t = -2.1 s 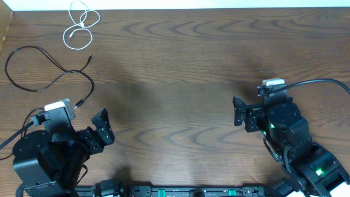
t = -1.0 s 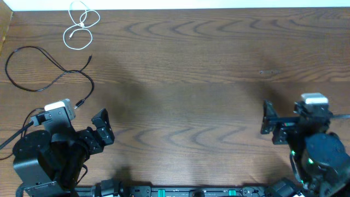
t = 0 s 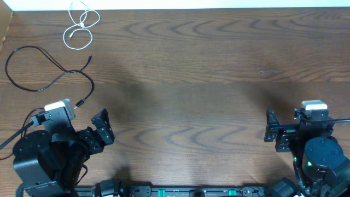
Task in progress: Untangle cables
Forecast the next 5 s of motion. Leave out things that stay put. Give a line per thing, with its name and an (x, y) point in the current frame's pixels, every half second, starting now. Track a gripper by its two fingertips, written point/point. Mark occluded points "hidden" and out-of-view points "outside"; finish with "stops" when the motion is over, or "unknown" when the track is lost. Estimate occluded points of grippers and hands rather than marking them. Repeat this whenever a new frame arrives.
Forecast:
robot's right gripper: (269, 110)/(308, 108) (269, 112)/(308, 109) (276, 108)/(315, 110) (267, 106)/(302, 105) (264, 106)/(297, 105) (263, 105)/(296, 103) (261, 107)/(293, 107) (267, 109)/(298, 110) (270, 109)/(301, 110) stops

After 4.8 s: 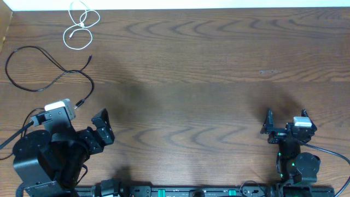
robot's left gripper: (71, 120)/(105, 111) (71, 120)/(105, 111) (71, 120)/(105, 111) (83, 126)/(115, 119) (99, 117)/(129, 114) (103, 115)/(132, 114) (104, 112)/(132, 113) (106, 108)/(134, 110) (106, 111)/(133, 112) (103, 111)/(132, 112) (102, 112)/(130, 111)

